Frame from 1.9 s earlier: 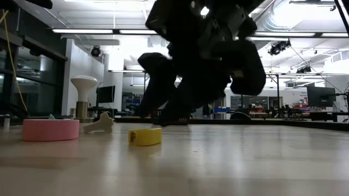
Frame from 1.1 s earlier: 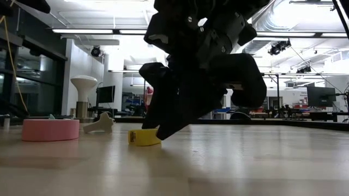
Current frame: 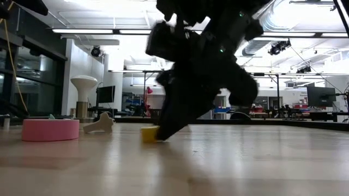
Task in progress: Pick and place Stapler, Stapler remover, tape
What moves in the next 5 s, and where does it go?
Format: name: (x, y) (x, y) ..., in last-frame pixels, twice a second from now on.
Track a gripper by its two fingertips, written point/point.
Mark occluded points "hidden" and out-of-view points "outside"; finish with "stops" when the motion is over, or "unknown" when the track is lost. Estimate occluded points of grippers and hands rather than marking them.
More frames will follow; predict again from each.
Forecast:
yellow tape roll: (154, 134) (175, 106) (177, 101) hidden hidden hidden hidden hidden hidden hidden hidden
pink tape roll: (51, 130) (51, 130) (51, 130) (51, 130) (51, 130) (51, 130) (51, 130) (51, 130) (51, 130) (51, 129) (70, 115)
robot's left gripper: (46, 11)/(10, 14) (47, 11)/(11, 14) (47, 10)/(11, 14) (48, 10)/(14, 14) (49, 9)/(15, 13) (49, 9)/(15, 12) (60, 34)/(27, 39) (75, 85)/(32, 90) (56, 123)/outside (46, 136)/(10, 141) (63, 131)/(57, 133)
robot's right gripper: (158, 137)/(156, 135) (174, 107)/(175, 106) (174, 101)/(175, 100) (173, 96)/(175, 96) (177, 101)/(179, 102) (177, 101)/(183, 103) (176, 88)/(183, 93) (189, 74)/(194, 79) (195, 66)/(198, 72) (198, 63)/(202, 69) (209, 60)/(211, 63)

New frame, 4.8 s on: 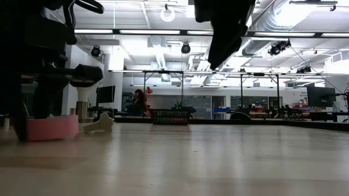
pink tape roll: (51, 128) (97, 96) (143, 47) (161, 38) (174, 25) (176, 12) (176, 1) (178, 2) (196, 16) (284, 30) hidden
robot's left gripper: (44, 136)/(36, 138) (92, 110)/(87, 112) (141, 47)/(137, 49) (157, 44)/(154, 45) (172, 28)/(169, 28) (173, 11)/(170, 11) outside outside (184, 19)/(172, 23) (161, 49)/(148, 56) (150, 69)/(135, 76)
robot's right gripper: (209, 63)/(211, 69) (209, 52)/(214, 53) (193, 46)/(199, 47) (187, 37)/(191, 36) (189, 27)/(191, 23) (184, 13)/(188, 7) (183, 2)/outside outside (189, 23)/(190, 23) (272, 47)/(272, 48) outside

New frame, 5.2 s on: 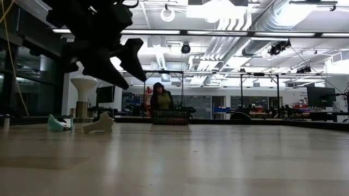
robot's left gripper: (144, 79)/(128, 86) (153, 68)/(137, 75) (153, 67)/(137, 74) (153, 67)/(137, 74) (153, 67)/(137, 74) (153, 67)/(137, 74) (153, 68)/(137, 75) (153, 68)/(136, 75) (152, 67)/(135, 74) (152, 68)/(135, 75) (136, 66)/(120, 72)
robot's right gripper: outside outside outside outside outside outside outside outside outside outside (293, 69)/(293, 69)

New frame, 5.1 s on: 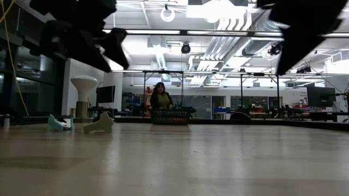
robot's left gripper: (129, 66)/(112, 70) (83, 88)/(63, 90) (77, 90)/(51, 92) (79, 103)/(53, 104) (84, 104)/(59, 106) (84, 104)/(59, 106) (84, 104)/(59, 106) (84, 104)/(60, 106) (83, 104)/(59, 106) (83, 104)/(57, 106) (73, 122)/(43, 124)
robot's right gripper: (280, 73)/(280, 73) (233, 78)/(233, 78) (236, 84)/(237, 81) (248, 102)/(248, 97) (241, 75)/(237, 81) (257, 89)/(251, 93) (262, 81)/(255, 85) (270, 73)/(262, 78) (279, 69)/(269, 74) stops

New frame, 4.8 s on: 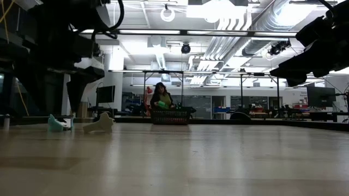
teal staple remover: (60, 124) (70, 124) (70, 124) (70, 124) (69, 125) hidden hidden hidden hidden hidden hidden
robot's left gripper: (76, 111)/(47, 111) (81, 120)/(53, 122) (89, 116)/(63, 120) (85, 129)/(59, 133) (67, 131)/(57, 131) (35, 101)/(23, 99) outside outside outside outside outside

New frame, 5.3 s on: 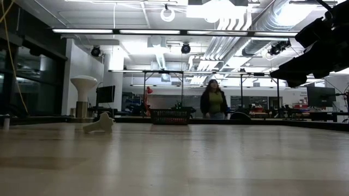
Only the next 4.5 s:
beige staple remover: (100, 124) (100, 124) (100, 124) (100, 124) (100, 124) (103, 124) (107, 124) (107, 124) (107, 124) (96, 122)
robot's left gripper: outside (31, 83)/(3, 88) (60, 97)/(48, 106) (77, 117)/(71, 125) (86, 124)/(80, 131) (87, 134)/(79, 141) (96, 128)/(91, 132) (103, 123)/(103, 128) (109, 129)/(110, 134) (105, 133)/(104, 136)

